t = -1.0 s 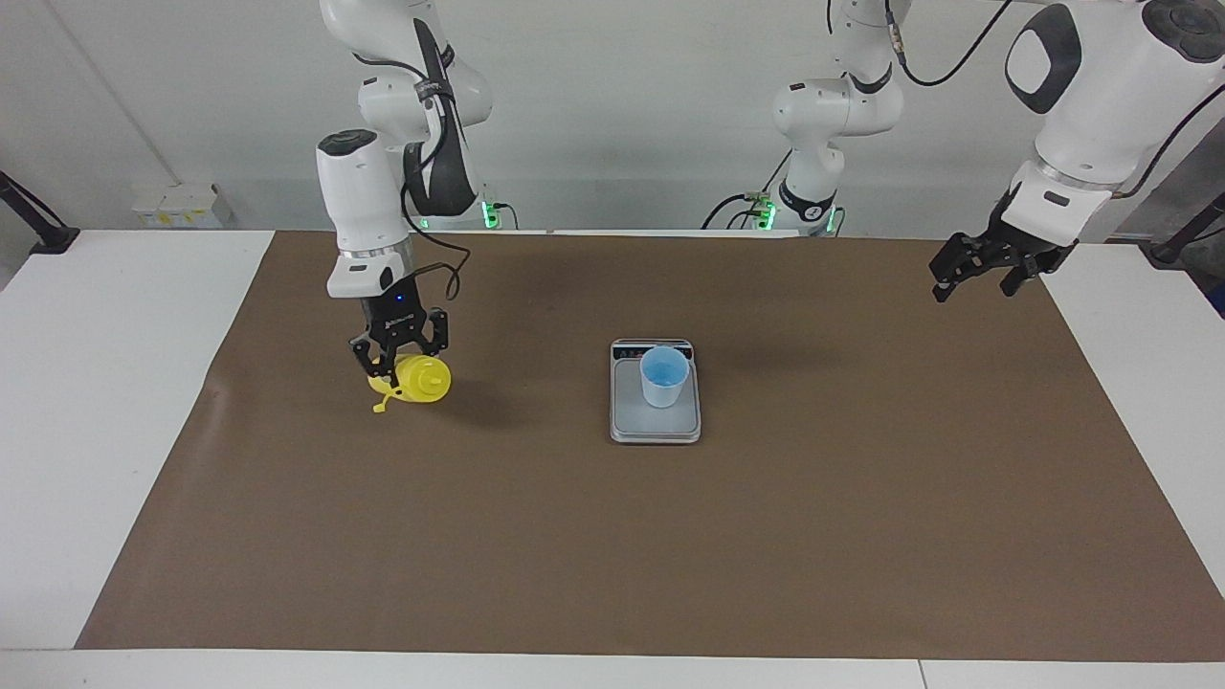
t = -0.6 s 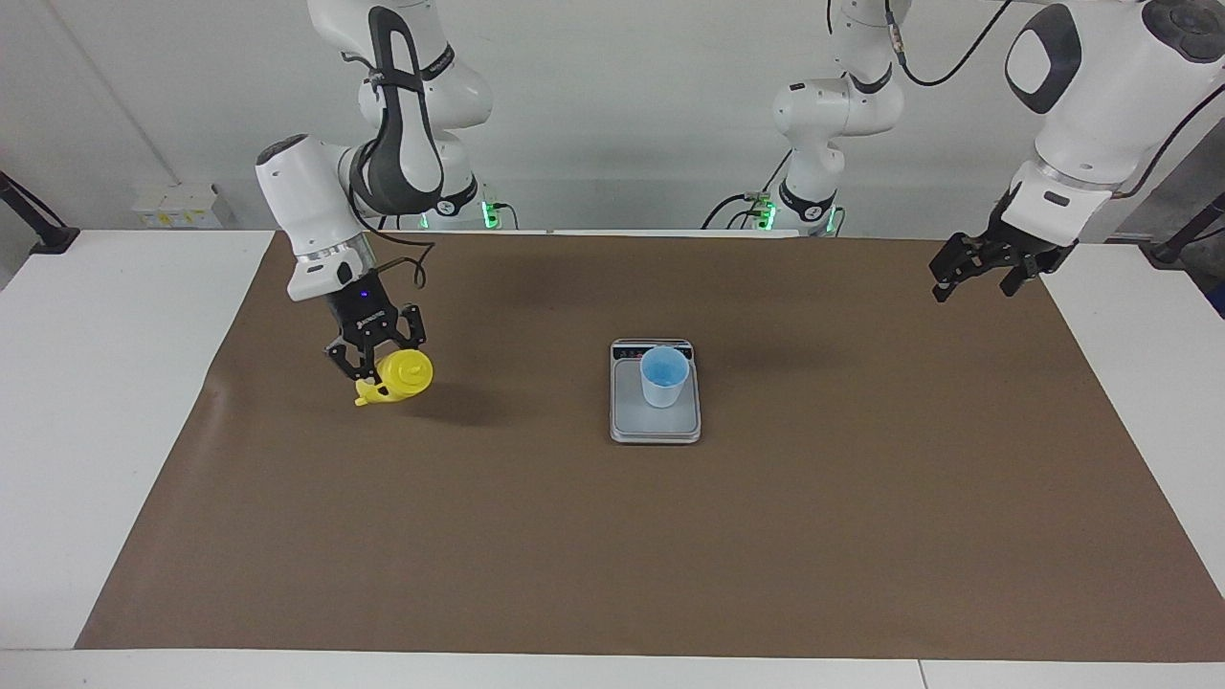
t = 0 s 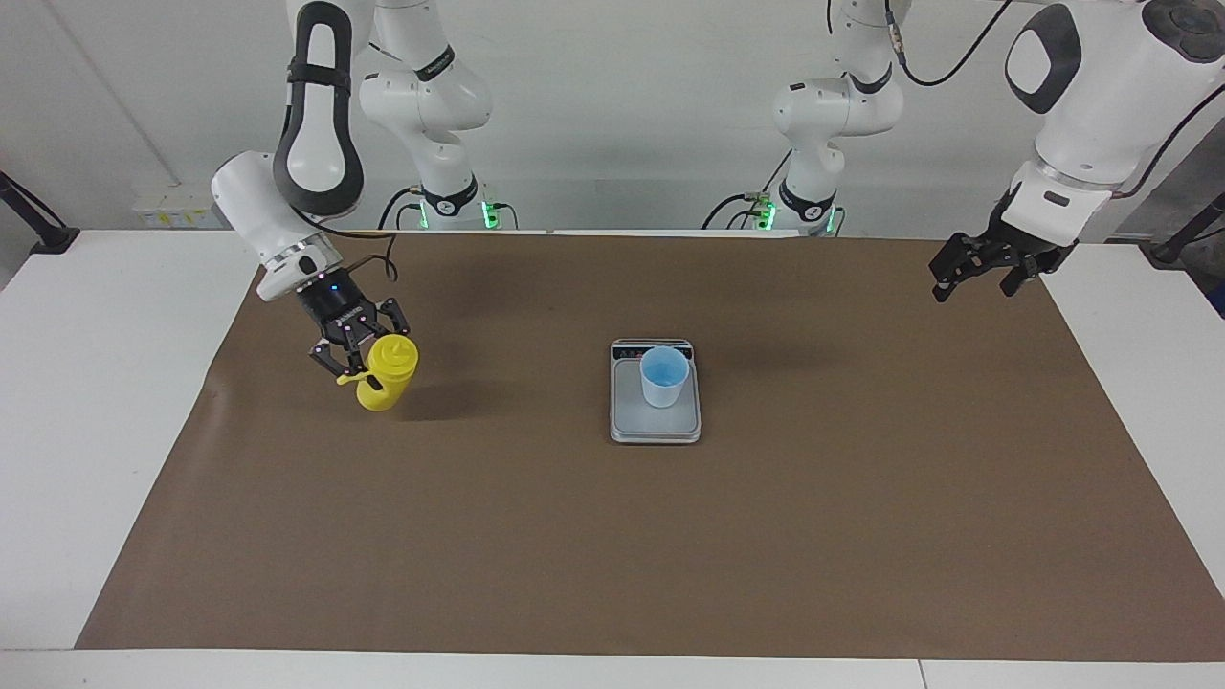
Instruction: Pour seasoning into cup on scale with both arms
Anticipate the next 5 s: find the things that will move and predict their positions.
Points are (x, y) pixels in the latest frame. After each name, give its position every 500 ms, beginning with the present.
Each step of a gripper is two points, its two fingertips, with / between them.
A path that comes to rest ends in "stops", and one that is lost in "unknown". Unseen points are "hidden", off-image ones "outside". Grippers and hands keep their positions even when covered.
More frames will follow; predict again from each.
robot's right gripper: (383, 390)/(408, 370) (377, 380)/(401, 361) (385, 375)/(408, 353) (388, 380)/(409, 358) (391, 382)/(411, 360) (374, 388)/(411, 348) (357, 383)/(396, 344) (345, 365)/(388, 326) (332, 339)/(378, 298) (320, 330)/(371, 293) (309, 324)/(374, 302)

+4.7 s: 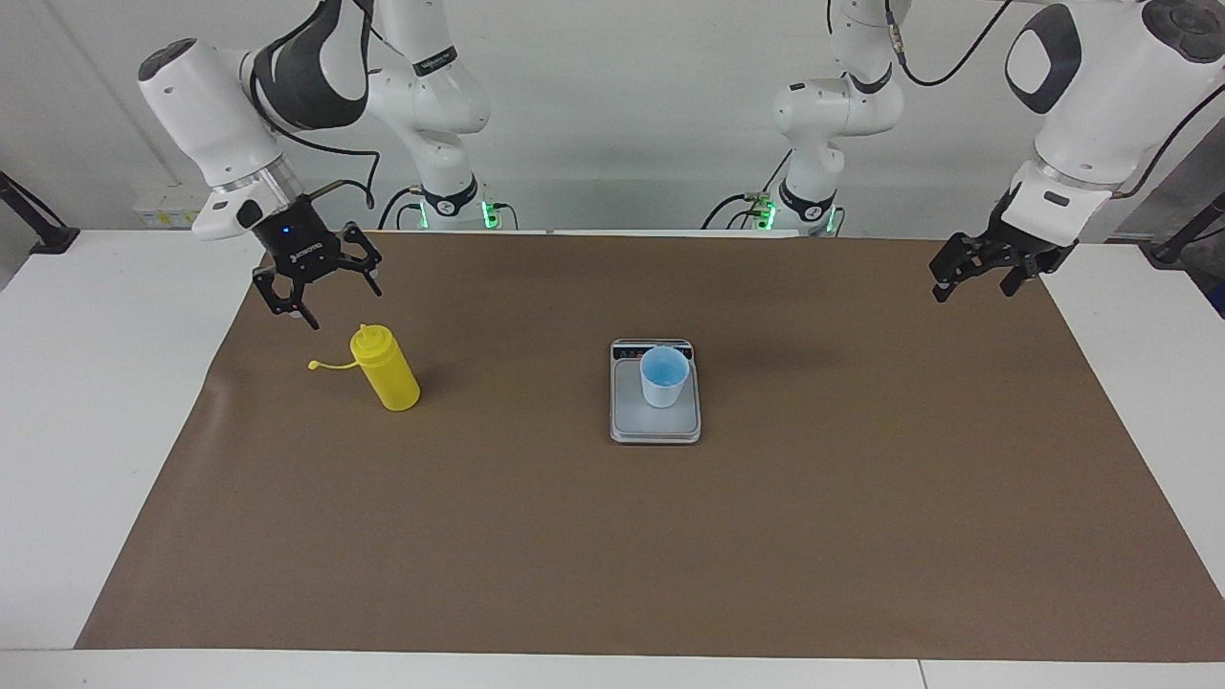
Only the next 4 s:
robot's right gripper: (319, 326)/(376, 295) (302, 326)/(371, 311) (328, 306)/(395, 307) (295, 262)/(366, 266) (288, 247)/(358, 253) (276, 238)/(344, 246) stops

